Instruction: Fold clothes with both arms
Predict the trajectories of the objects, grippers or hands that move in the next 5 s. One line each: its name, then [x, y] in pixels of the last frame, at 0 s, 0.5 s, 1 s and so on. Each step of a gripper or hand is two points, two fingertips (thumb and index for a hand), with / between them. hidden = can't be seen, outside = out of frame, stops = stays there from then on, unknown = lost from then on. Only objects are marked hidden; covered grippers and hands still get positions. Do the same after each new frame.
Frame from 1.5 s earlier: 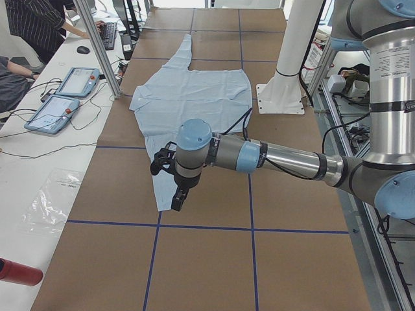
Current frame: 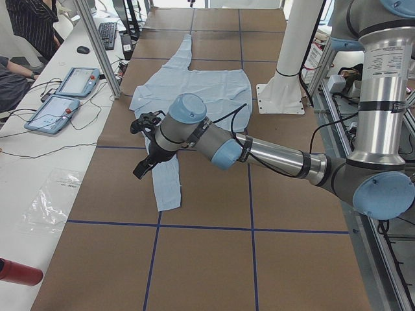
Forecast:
hand of person in striped shirt on the left: outside outside [67, 25]/[68, 29] outside outside outside outside [65, 25]/[65, 29] [53, 20]/[53, 24] [36, 14]/[35, 19] outside
robot's right gripper: [192, 9]/[189, 4] [183, 23]/[182, 18] [184, 35]/[183, 30] [186, 38]/[185, 33] [187, 39]/[186, 35] [186, 39]/[186, 38] [183, 35]/[183, 35] [174, 33]/[174, 33] [165, 52]/[165, 52] [161, 68]/[161, 68] [163, 82]/[163, 82]

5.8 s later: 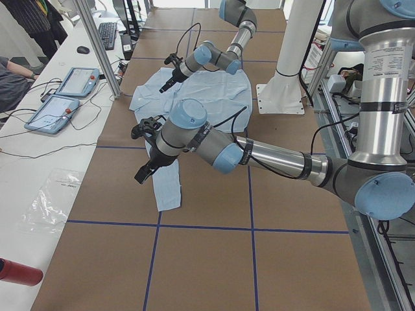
robot's left gripper: [140, 181]/[159, 166] [140, 180]/[159, 166] [140, 179]/[157, 163] [143, 192]/[155, 174] [155, 200]/[161, 181] [167, 200]/[169, 186] [172, 203]/[175, 189] [177, 205]/[179, 192] [178, 205]/[180, 193] [178, 205]/[180, 195] [179, 205]/[180, 196]
robot's right gripper: [161, 92]/[166, 87] [160, 91]/[167, 83] [152, 78]/[158, 70] [153, 48]/[156, 41] [165, 21]/[165, 16] [170, 15]/[170, 9] stops

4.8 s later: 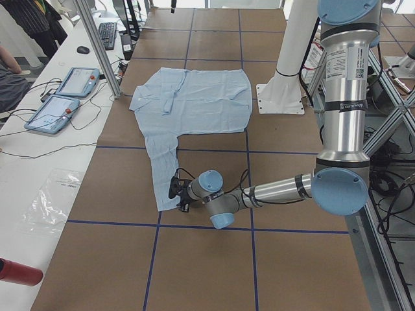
light blue shirt: [187, 113] [187, 113] [187, 113] [189, 111] [190, 108] [192, 105] stops
hand of person in striped shirt on the right: outside outside outside outside outside [71, 23]/[73, 27] outside outside outside outside [59, 2]/[64, 1]
hand of person in striped shirt on the left: outside outside outside outside outside [59, 4]/[64, 8] [63, 16]/[69, 20] [69, 31]/[76, 36] [69, 34]/[75, 39] [68, 38]/[74, 41] [65, 39]/[71, 42]
robot's left gripper: [178, 205]/[180, 195] [178, 205]/[179, 199] [177, 200]/[177, 200] [173, 177]/[173, 177] [166, 131]/[166, 131] [167, 85]/[167, 85] [175, 69]/[175, 69] [186, 76]/[186, 76] [192, 80]/[194, 74] [198, 88]/[203, 77] [208, 98]/[213, 86]
robot's right gripper: [173, 15]/[173, 9] [173, 15]/[173, 9] [174, 15]/[173, 9] [175, 14]/[174, 9] [176, 14]/[176, 9] [177, 14]/[177, 9] [177, 14]/[177, 9] [178, 15]/[177, 10] [178, 16]/[178, 11] [184, 28]/[186, 23] [203, 46]/[205, 41]

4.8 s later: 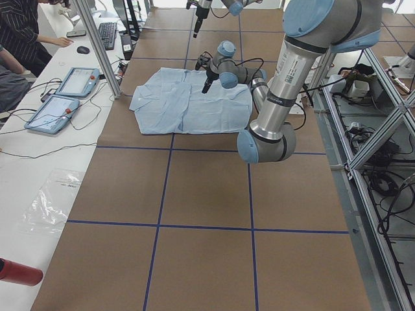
hand of person in striped shirt on the right: [61, 2]/[65, 1] [57, 2]/[62, 1] [53, 2]/[58, 1] outside outside outside outside outside outside [73, 8]/[76, 10] [73, 17]/[76, 19]
hand of person in striped shirt on the left: [67, 40]/[73, 43] [62, 38]/[67, 42] [56, 37]/[61, 41] outside outside outside outside outside outside [43, 48]/[44, 54] [37, 42]/[38, 48]
robot's left gripper: [203, 93]/[208, 82] [223, 108]/[225, 95] [239, 124]/[239, 112] [242, 130]/[241, 120] [242, 131]/[241, 125] [242, 130]/[242, 128] [242, 128]/[242, 128] [242, 125]/[242, 125] [240, 122]/[240, 122] stops
robot's right gripper: [195, 39]/[197, 34] [216, 55]/[218, 49] [223, 59]/[225, 53] [224, 59]/[226, 53] [224, 60]/[226, 54] [225, 60]/[227, 54] [226, 61]/[228, 55] [230, 62]/[231, 57] [234, 68]/[235, 64] [236, 71]/[238, 67] [239, 72]/[240, 69]

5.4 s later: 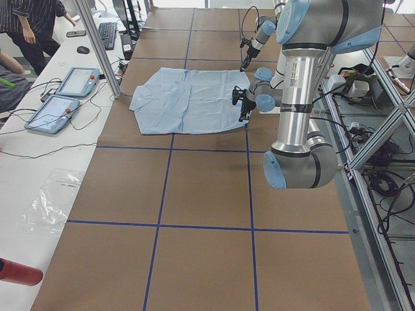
light blue shirt: [193, 102] [193, 102] [193, 102] [199, 98] [206, 94] [212, 90] [202, 92] [193, 93] [190, 95] stops
hand of person in striped shirt on the right: [73, 24]/[75, 27] [71, 27]/[74, 29] [69, 29]/[72, 31] [63, 36]/[67, 38] [57, 43]/[61, 45] [52, 50]/[56, 51] [57, 45]/[60, 47] [61, 40]/[64, 42] [57, 38]/[63, 40] outside outside
hand of person in striped shirt on the left: [33, 38]/[34, 43] [32, 39]/[33, 44] [32, 39]/[33, 45] [33, 43]/[35, 47] [34, 46]/[36, 50] [36, 48]/[38, 53] [42, 42]/[45, 46] [47, 36]/[52, 40] [58, 40]/[63, 44] [61, 40]/[66, 45] [65, 41]/[70, 46]
robot's left gripper: [240, 121]/[240, 121] [239, 121]/[239, 121] [239, 120]/[239, 120] [241, 115]/[241, 115] [260, 97]/[260, 97] [260, 90]/[260, 90] [220, 95]/[220, 95] [190, 91]/[190, 91] [171, 109]/[171, 109] [166, 118]/[166, 118] [166, 118]/[169, 112]
robot's right gripper: [240, 73]/[241, 70] [240, 73]/[241, 71] [241, 73]/[241, 72] [243, 65]/[243, 65] [254, 43]/[254, 43] [250, 39]/[250, 39] [227, 42]/[227, 42] [201, 37]/[201, 37] [183, 50]/[183, 50] [179, 58]/[179, 58] [178, 60]/[181, 57]

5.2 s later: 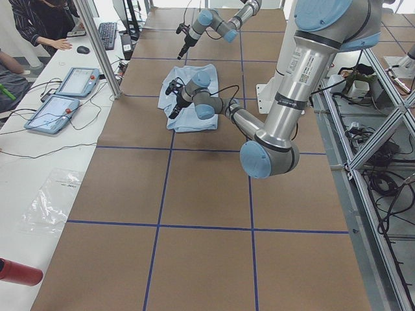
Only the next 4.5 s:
light blue shirt: [189, 98] [189, 98] [189, 98] [189, 98] [189, 98] [188, 100] [182, 107] [175, 114] [170, 116] [165, 117]
hand of person in striped shirt on the right: outside outside outside outside outside [75, 23]/[80, 25] [86, 22]/[91, 22] [99, 21]/[105, 19] [87, 17]/[92, 17] [74, 13]/[79, 16]
hand of person in striped shirt on the left: [66, 41]/[72, 46] outside outside outside outside [74, 40]/[78, 45] [81, 42]/[85, 47] [89, 45]/[93, 50] [83, 42]/[87, 47] [76, 40]/[81, 44]
robot's left gripper: [172, 118]/[177, 108] [196, 123]/[200, 110] [208, 127]/[211, 115] [211, 129]/[213, 119] [212, 124]/[212, 123] [205, 126]/[205, 126] [173, 138]/[173, 138] [136, 134]/[136, 134] [122, 122]/[123, 120] [124, 125]/[131, 116]
robot's right gripper: [179, 60]/[183, 55] [179, 60]/[184, 53] [179, 60]/[184, 53] [179, 60]/[184, 53] [179, 60]/[184, 53] [179, 60]/[184, 54] [179, 61]/[184, 54] [180, 61]/[184, 55] [181, 62]/[185, 56] [180, 69]/[185, 63]

